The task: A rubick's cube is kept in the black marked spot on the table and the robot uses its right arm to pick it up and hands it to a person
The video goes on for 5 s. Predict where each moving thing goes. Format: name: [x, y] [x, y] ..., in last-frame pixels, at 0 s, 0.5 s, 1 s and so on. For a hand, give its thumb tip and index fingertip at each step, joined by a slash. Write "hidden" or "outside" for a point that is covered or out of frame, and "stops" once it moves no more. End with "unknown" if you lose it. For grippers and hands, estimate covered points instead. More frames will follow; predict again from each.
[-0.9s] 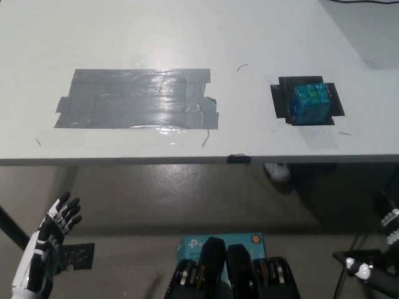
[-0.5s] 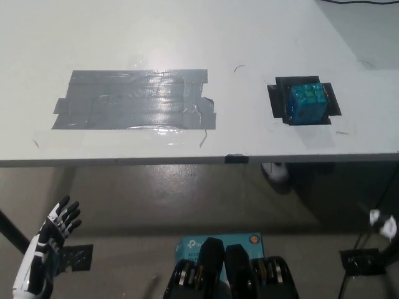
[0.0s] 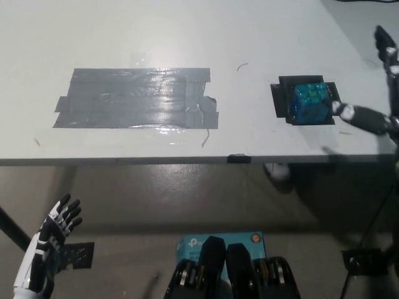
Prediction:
blue Rubik's cube: [311, 103] [311, 103] [311, 103] [311, 103] [312, 101] [322, 93] [327, 86] [333, 51] [318, 3] [281, 15] [258, 27]
left robot hand: [50, 221]/[69, 195] [50, 217]/[69, 191] [51, 213]/[69, 188] [51, 210]/[69, 185] [51, 209]/[70, 185] [51, 205]/[70, 180] [51, 202]/[70, 176] [51, 200]/[70, 175] [52, 196]/[71, 170] [59, 199]/[73, 171] [64, 203]/[75, 173]
right robot hand: [324, 102]/[378, 27] [302, 109]/[344, 55] [292, 110]/[328, 65] [289, 113]/[323, 67] [286, 110]/[319, 66] [301, 92]/[322, 71] [308, 83]/[332, 60] [312, 48]/[344, 24] [292, 3]/[321, 0] [257, 16]/[283, 0] [235, 28]/[261, 5]
human hand: outside outside outside outside outside [289, 9]/[287, 21] [251, 19]/[262, 50] [236, 9]/[241, 58] [227, 9]/[241, 55] stops

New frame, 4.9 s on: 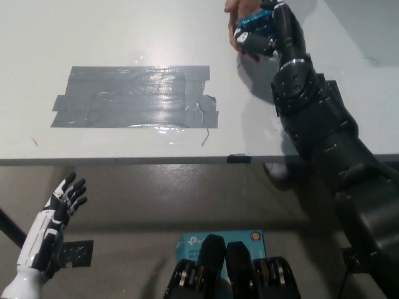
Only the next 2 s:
left robot hand: [63, 204]/[74, 173] [70, 202]/[79, 172] [75, 200]/[83, 171] [77, 198]/[84, 170] [77, 190]/[85, 162]
right robot hand: [235, 29]/[261, 6] [233, 23]/[264, 2] [239, 12]/[277, 0] [271, 52]/[312, 4] [309, 146]/[356, 73]

